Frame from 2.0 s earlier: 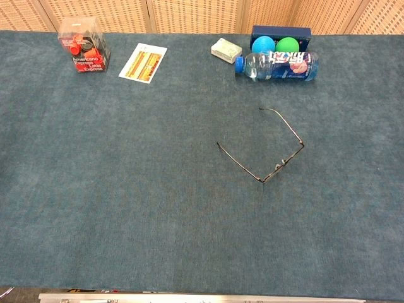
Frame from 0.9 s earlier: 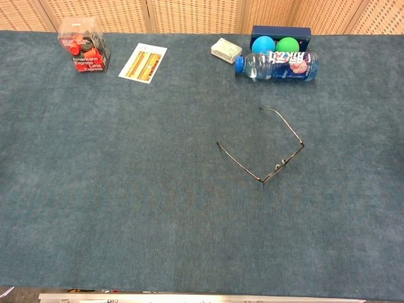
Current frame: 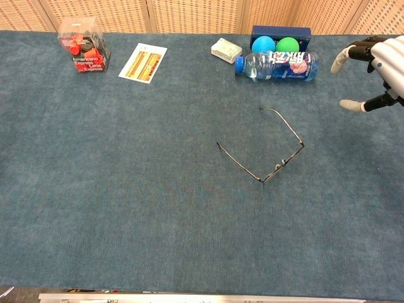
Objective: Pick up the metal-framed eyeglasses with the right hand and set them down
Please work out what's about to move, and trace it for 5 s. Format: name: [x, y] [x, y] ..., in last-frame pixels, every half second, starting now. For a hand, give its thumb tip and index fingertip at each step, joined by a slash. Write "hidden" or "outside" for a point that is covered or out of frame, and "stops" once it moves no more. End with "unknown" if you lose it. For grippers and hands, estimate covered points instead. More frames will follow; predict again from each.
metal-framed eyeglasses: [268, 150] [268, 150] [268, 150] [268, 150] [268, 150] [268, 150] [280, 159] [295, 169] stops
right robot hand: [342, 104]/[333, 71] [318, 115]/[306, 85] [301, 127]/[288, 98] [287, 140]/[273, 112] [285, 146]/[270, 121] [287, 157]/[271, 131] [294, 169]/[277, 145] [297, 170]/[283, 143] [318, 155]/[304, 124] [316, 136]/[303, 103] [328, 104]/[316, 77]

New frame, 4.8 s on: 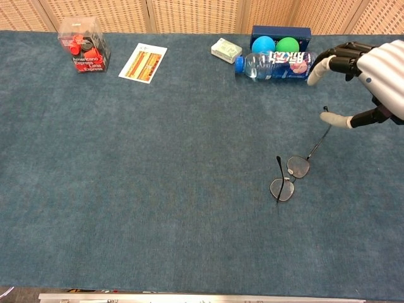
metal-framed eyeglasses: [295, 169] [295, 169] [295, 169] [294, 170] [293, 172] [291, 175] [290, 176] [290, 176] [290, 178] [290, 179] [293, 182]
right robot hand: [322, 116]/[311, 83] [338, 85]/[324, 66] [324, 91]/[312, 76] [308, 103]/[296, 86] [293, 117]/[280, 101] [282, 133]/[268, 118] [290, 126]/[276, 110] [293, 134]/[279, 118] [289, 151]/[275, 136] [282, 165]/[268, 152] [283, 179]/[268, 166]

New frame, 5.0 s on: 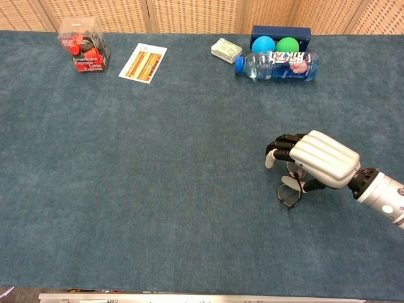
right robot hand: [283, 179]/[268, 166] [285, 183]/[270, 170] [295, 148]/[281, 131] [294, 127]/[279, 109] [279, 139]/[260, 124] [272, 165]/[251, 153] [273, 179]/[252, 169] [278, 180]/[257, 170] [284, 169]/[264, 159] [284, 162]/[266, 151] [278, 159]/[259, 148]

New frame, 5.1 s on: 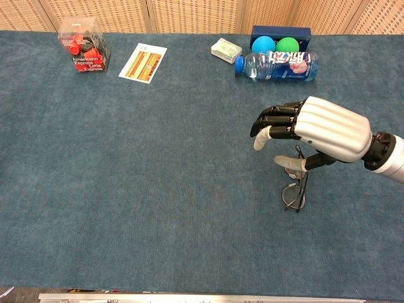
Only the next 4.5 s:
metal-framed eyeglasses: [295, 181] [295, 181] [295, 181] [295, 181] [295, 186] [297, 193] [301, 203] [303, 208] [304, 210] [305, 211]
right robot hand: [276, 159]/[258, 148] [291, 160]/[271, 151] [301, 160]/[281, 151] [306, 161]/[285, 151] [304, 164]/[284, 155] [303, 170]/[283, 161] [306, 180]/[286, 172] [310, 183]/[291, 174] [319, 167]/[300, 156] [324, 157]/[306, 145]

